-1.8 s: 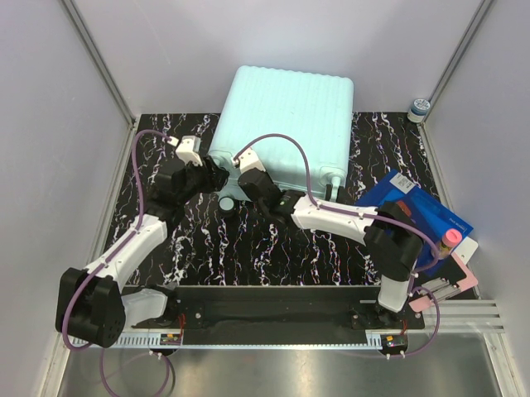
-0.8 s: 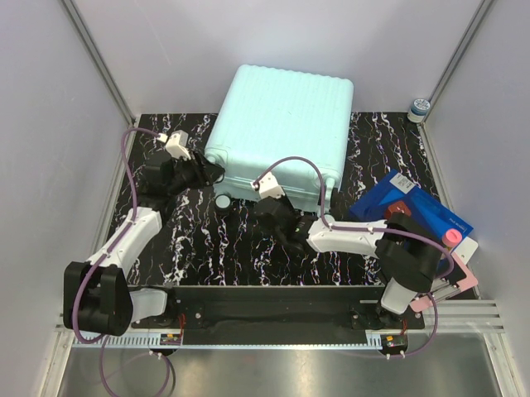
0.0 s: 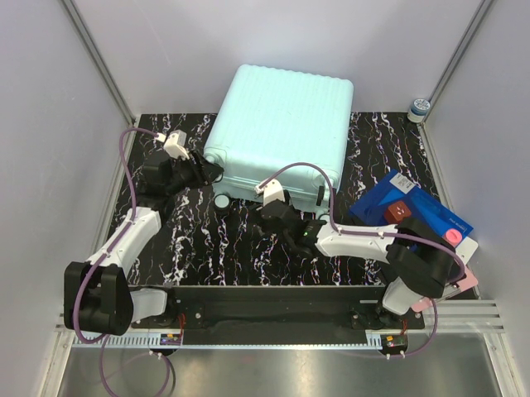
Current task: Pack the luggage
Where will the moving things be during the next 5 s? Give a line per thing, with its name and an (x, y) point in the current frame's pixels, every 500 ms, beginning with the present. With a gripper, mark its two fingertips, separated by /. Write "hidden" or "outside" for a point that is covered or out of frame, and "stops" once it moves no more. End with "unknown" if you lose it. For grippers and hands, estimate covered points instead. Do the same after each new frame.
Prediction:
robot's left gripper: (211, 170)/(221, 168) (211, 170)/(221, 168) (211, 169)/(221, 168) (211, 169)/(221, 168) (212, 169)/(221, 168) (212, 169)/(221, 168) (211, 169)/(221, 168) (211, 169)/(221, 168) (217, 176)/(226, 174) (211, 174)/(221, 173) (198, 171)/(212, 168)
robot's right gripper: (259, 217)/(278, 207) (254, 201)/(276, 196) (250, 199)/(270, 195) (246, 198)/(265, 194) (246, 195)/(259, 193) (256, 191)/(258, 191) (268, 194)/(268, 194) (292, 200)/(292, 200) (306, 209)/(306, 209) (278, 226)/(304, 217) (276, 218)/(299, 202)

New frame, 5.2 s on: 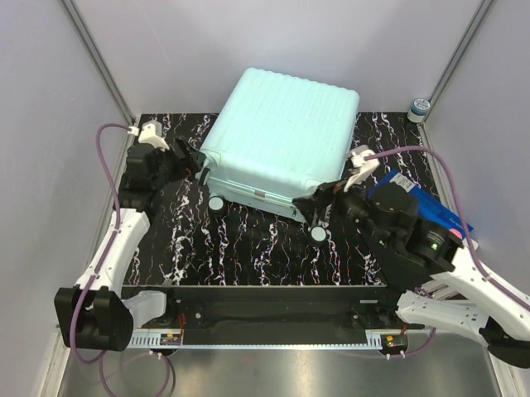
robot's left gripper: (181, 163)/(204, 155) (213, 156)/(241, 157) (290, 196)/(315, 208) (313, 201)/(337, 213) (319, 209)/(337, 219) (323, 209)/(336, 213) (322, 206)/(333, 208) (318, 200)/(327, 200) (317, 197)/(326, 196) (318, 196)/(326, 194) (320, 196)/(327, 191)
robot's right gripper: (293, 199)/(320, 185) (345, 186)/(376, 193) (360, 206)/(388, 218) (360, 211)/(387, 223) (354, 215)/(380, 225) (333, 223)/(355, 226) (325, 215)/(343, 213) (319, 209)/(329, 205) (321, 202)/(325, 201) stops

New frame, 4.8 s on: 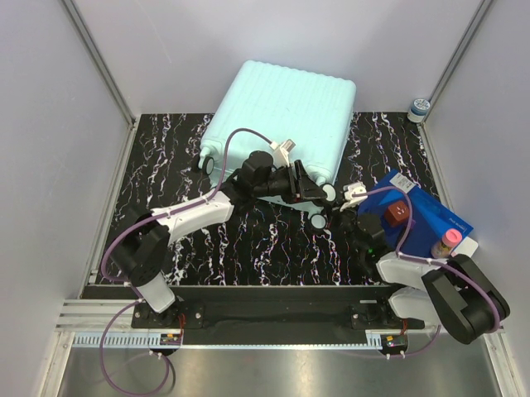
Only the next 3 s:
robot's left gripper: (318, 196)/(326, 193) (321, 196)/(328, 191) (323, 195)/(329, 191) (323, 195)/(329, 190) (323, 192)/(329, 187) (321, 195)/(331, 187) (289, 196)/(306, 190)
robot's right gripper: (323, 200)/(323, 200) (324, 200)/(324, 200) (319, 202)/(319, 202) (307, 202)/(307, 202) (298, 198)/(298, 198) (279, 215)/(295, 206) (296, 229)/(317, 217)

